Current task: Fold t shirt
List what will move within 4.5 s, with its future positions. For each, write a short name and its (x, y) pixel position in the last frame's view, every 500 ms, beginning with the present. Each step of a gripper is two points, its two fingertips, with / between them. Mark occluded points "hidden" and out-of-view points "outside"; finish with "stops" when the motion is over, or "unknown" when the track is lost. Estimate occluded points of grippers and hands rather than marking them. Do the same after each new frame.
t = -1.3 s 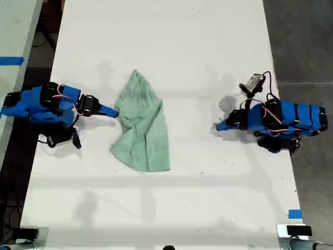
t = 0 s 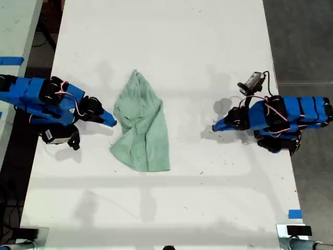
green cloth: (142, 127) (142, 127) (142, 127) (142, 140) (142, 125) (139, 112) (137, 106) stops
robot's left gripper: (116, 125)/(116, 125) (129, 153)/(137, 154) (124, 157)/(133, 159) (133, 175)/(133, 175) (130, 140)/(130, 140) (119, 93)/(127, 90) (120, 78)/(120, 77) (89, 125)/(89, 125) (112, 131)/(114, 131) (114, 126)/(116, 127)
robot's right gripper: (214, 128)/(215, 129) (178, 145)/(184, 145) (166, 155)/(173, 155) (165, 171)/(166, 171) (142, 137)/(143, 137) (148, 103)/(151, 104) (173, 89)/(181, 94) (200, 133)/(200, 133) (226, 155)/(226, 155) (227, 150)/(228, 149)

